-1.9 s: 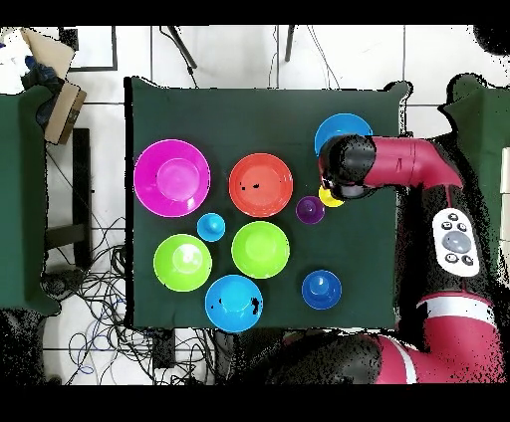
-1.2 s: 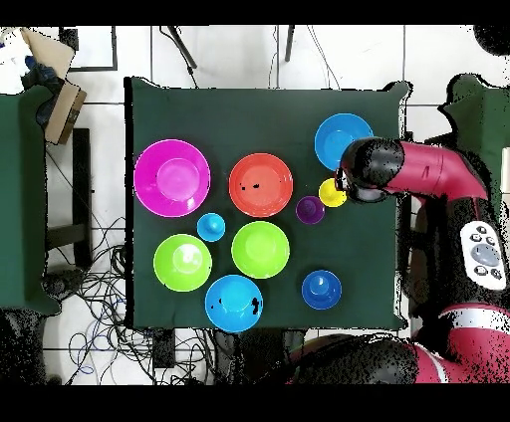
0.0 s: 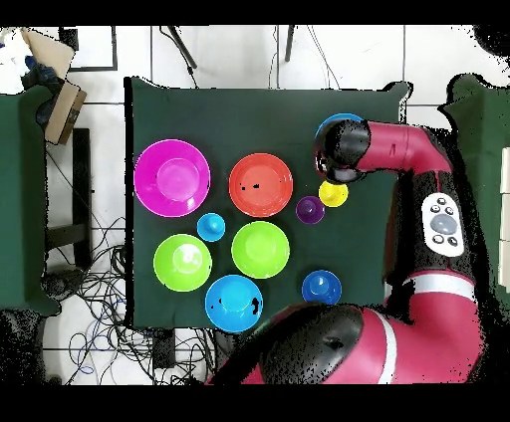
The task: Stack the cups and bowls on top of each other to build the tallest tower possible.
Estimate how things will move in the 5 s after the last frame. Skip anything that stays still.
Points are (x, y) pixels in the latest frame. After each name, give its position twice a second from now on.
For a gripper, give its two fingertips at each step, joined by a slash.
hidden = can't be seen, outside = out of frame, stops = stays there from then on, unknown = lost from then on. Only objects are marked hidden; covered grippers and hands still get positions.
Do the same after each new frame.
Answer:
gripper: (331, 165)/(347, 164) (330, 161)/(346, 160) (337, 157)/(354, 155) (342, 155)/(359, 153) (344, 155)/(361, 153) (347, 157)/(364, 156) (346, 158)/(363, 156) (342, 157)/(359, 156) (340, 157)/(357, 155) (343, 160)/(360, 158) (346, 159)/(363, 157)

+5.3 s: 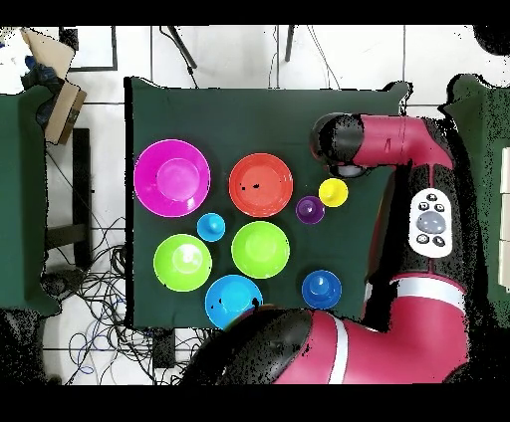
gripper: (346, 157)/(363, 155) (344, 156)/(361, 154) (338, 159)/(354, 158) (335, 160)/(351, 158) (331, 164)/(347, 162) (327, 169)/(342, 167) (323, 171)/(338, 169) (319, 171)/(335, 169) stops

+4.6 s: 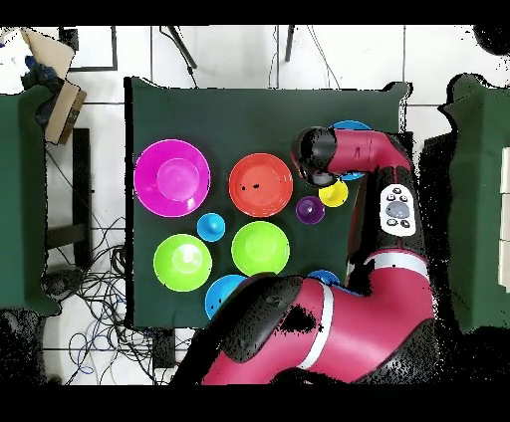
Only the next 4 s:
light blue bowl: (349, 150) (349, 149) (349, 147) (348, 145) (348, 145) (346, 146) (339, 151) (333, 156) (330, 160)
gripper: (316, 172)/(331, 170) (317, 172)/(332, 170) (320, 170)/(335, 168) (322, 169)/(338, 167) (323, 169)/(338, 167) (321, 169)/(336, 168) (311, 169)/(326, 167) (306, 171)/(321, 168) (303, 175)/(317, 173)

